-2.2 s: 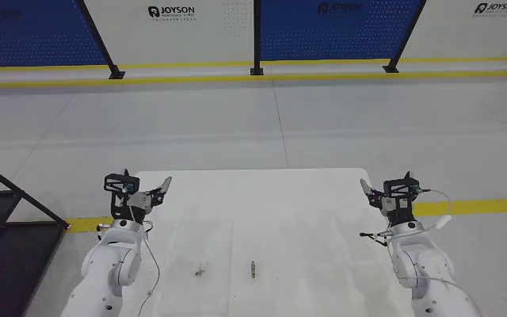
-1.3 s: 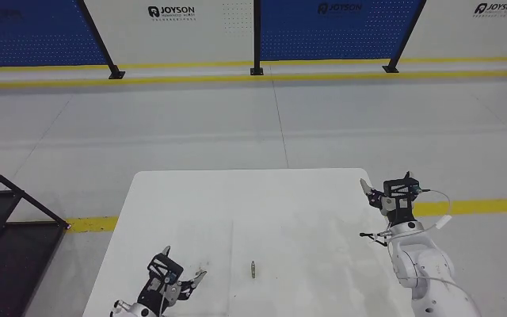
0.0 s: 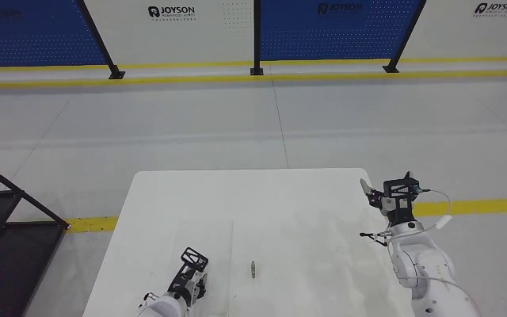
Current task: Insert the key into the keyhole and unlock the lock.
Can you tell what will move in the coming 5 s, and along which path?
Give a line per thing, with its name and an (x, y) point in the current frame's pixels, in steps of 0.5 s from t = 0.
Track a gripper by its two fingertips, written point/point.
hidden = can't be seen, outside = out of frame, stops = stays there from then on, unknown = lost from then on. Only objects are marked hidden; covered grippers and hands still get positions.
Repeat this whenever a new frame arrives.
robot's left gripper: (194, 268)/(209, 277) (196, 268)/(206, 275) (201, 270)/(202, 271) (199, 267)/(200, 268) (202, 257)/(203, 258) (190, 260)/(191, 261) stops
robot's right gripper: (359, 181)/(410, 175) (359, 181)/(410, 175) (359, 181)/(410, 175) (359, 181)/(410, 175) (359, 181)/(410, 175) (326, 213)/(372, 193) (268, 297)/(296, 252) (243, 315)/(268, 266) (241, 300)/(271, 260) (241, 284)/(270, 257) (246, 274)/(258, 262)

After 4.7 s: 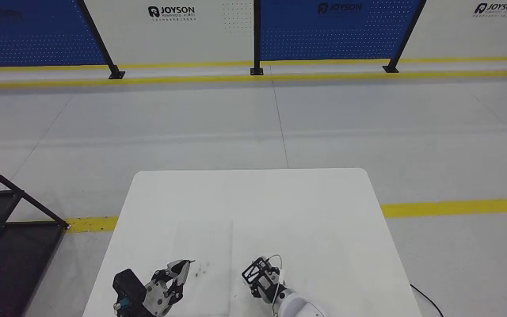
small silver key: (191, 262) (191, 262) (191, 262) (191, 262) (203, 254) (216, 245) (220, 242) (223, 241) (230, 239) (237, 237) (240, 236)
brass padlock: (253, 269) (253, 269) (258, 265) (261, 265) (256, 261) (257, 251) (259, 246) (261, 237) stops
robot's left gripper: (190, 260)/(191, 261) (190, 260)/(191, 261) (190, 260)/(191, 261) (190, 260)/(191, 261) (201, 252)/(201, 252) (214, 241)/(214, 241) (213, 241)/(213, 241) (216, 239)/(216, 239) (226, 237)/(226, 237) (231, 234)/(231, 234) (235, 234)/(234, 235)
robot's right gripper: (242, 280)/(266, 259) (250, 267)/(251, 266) (252, 261)/(252, 260) (258, 264)/(259, 263) (248, 263)/(248, 262) (252, 250)/(252, 249) (256, 243)/(256, 243) (261, 230)/(261, 230) (255, 228)/(254, 228) stops

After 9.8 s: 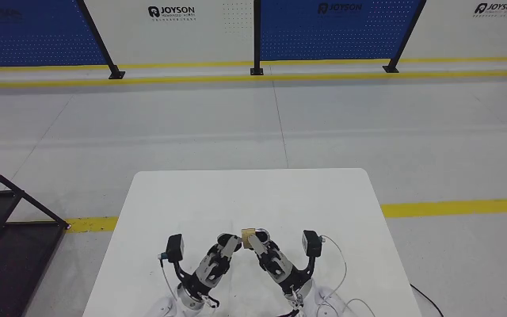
small silver key: (243, 239) (244, 240) (244, 241) (244, 242) (243, 244) (243, 244) (243, 242) (236, 251) (228, 260) (211, 277) (211, 280)
brass padlock: (253, 238) (254, 237) (255, 237) (255, 237) (255, 238) (255, 238) (257, 236) (247, 244) (237, 251) (217, 267) (215, 268)
robot's left gripper: (237, 236)/(237, 236) (240, 239)/(240, 239) (240, 240)/(240, 240) (239, 244)/(240, 244) (240, 245)/(240, 245) (242, 246)/(242, 246) (235, 242)/(239, 244) (180, 221)/(223, 253) (151, 217)/(180, 240) (136, 216)/(165, 233) (136, 216)/(165, 233)
robot's right gripper: (248, 236)/(248, 235) (249, 235)/(249, 234) (249, 235)/(249, 234) (249, 235)/(249, 235) (249, 235)/(249, 235) (249, 236)/(249, 235) (250, 235)/(250, 234) (255, 232)/(255, 231) (234, 248)/(235, 247) (209, 269)/(210, 268) (206, 275)/(214, 270)

